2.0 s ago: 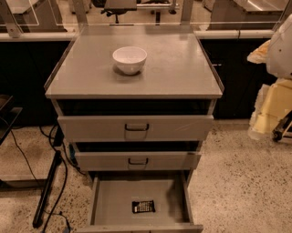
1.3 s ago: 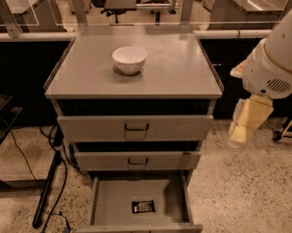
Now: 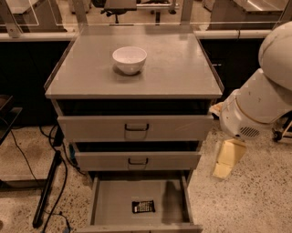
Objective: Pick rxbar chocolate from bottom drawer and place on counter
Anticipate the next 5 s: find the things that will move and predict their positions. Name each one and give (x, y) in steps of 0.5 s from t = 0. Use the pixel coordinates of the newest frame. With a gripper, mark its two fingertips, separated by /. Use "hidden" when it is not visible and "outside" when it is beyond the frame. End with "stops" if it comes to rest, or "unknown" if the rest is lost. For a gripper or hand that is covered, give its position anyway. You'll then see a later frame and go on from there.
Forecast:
robot gripper: (219, 177)/(210, 110) (208, 188)/(203, 124) (189, 201)/(188, 142) (184, 203)/(186, 145) (175, 205)/(177, 151) (170, 206)/(172, 155) (169, 210)/(171, 160) (169, 213)/(172, 166) (166, 211)/(168, 166) (162, 210)/(163, 166) (159, 211)/(161, 169)

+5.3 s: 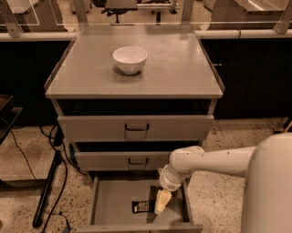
robot gripper: (157, 213)/(160, 171) (155, 214)/(158, 173) (149, 211)/(153, 174) (150, 211)/(154, 174) (146, 211)/(151, 176) (148, 214)/(152, 179) (148, 217)/(152, 183) (149, 220)/(153, 188) (148, 221)/(153, 190) (147, 220)/(151, 190) (146, 220)/(151, 190)

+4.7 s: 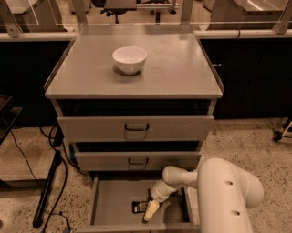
black rxbar chocolate bar: (144, 207) (144, 207) (144, 207) (144, 207) (144, 207) (144, 207) (142, 212) (143, 212) (145, 212) stops
robot gripper: (146, 220)/(151, 190) (145, 219)/(151, 190) (145, 218)/(150, 189) (143, 218)/(148, 190) (141, 218)/(146, 191) (141, 210)/(144, 198) (141, 212)/(142, 204) (142, 209)/(143, 204) (143, 209)/(144, 204) stops

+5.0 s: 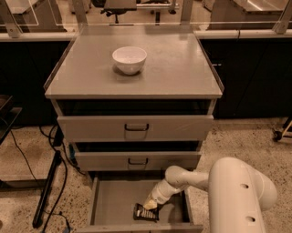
black rxbar chocolate bar: (147, 212) (148, 210) (149, 207) (150, 206) (153, 204) (156, 198) (159, 195) (163, 189) (167, 182) (171, 175) (175, 168)
robot gripper: (145, 208)/(146, 203) (145, 207)/(147, 202) (146, 203)/(148, 198) (147, 202)/(149, 197) (151, 200)/(151, 195) (154, 194)/(155, 190) (156, 191)/(157, 187) (160, 185)/(161, 180) (164, 178)/(165, 173) (168, 171)/(169, 166) (172, 164)/(174, 159)

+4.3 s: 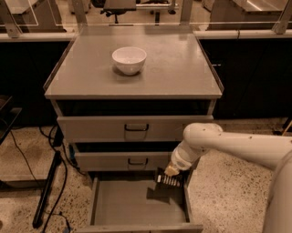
black rxbar chocolate bar: (169, 177) (174, 170) (178, 163) (182, 154) (183, 149) (186, 143) (189, 137) (191, 130) (191, 117) (192, 106) (193, 98)
robot gripper: (167, 174)/(168, 169) (171, 166)/(172, 161) (175, 159)/(176, 154) (179, 150)/(180, 145) (180, 146)/(181, 141) (183, 139)/(184, 134) (185, 132)/(187, 127) (187, 126)/(188, 121) (188, 114)/(189, 108) (188, 103)/(190, 97) (190, 94)/(191, 88)

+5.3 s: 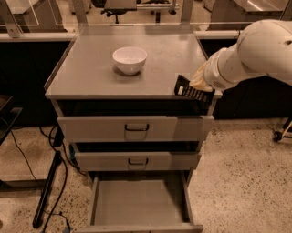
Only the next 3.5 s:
black rxbar chocolate bar: (194, 90) (196, 78) (196, 74) (196, 75) (196, 78) (194, 80) stops
robot gripper: (191, 85)/(193, 80) (193, 73)/(195, 68) (193, 69)/(195, 64) (193, 70)/(194, 65) (193, 74)/(194, 68) (190, 75)/(192, 69) stops

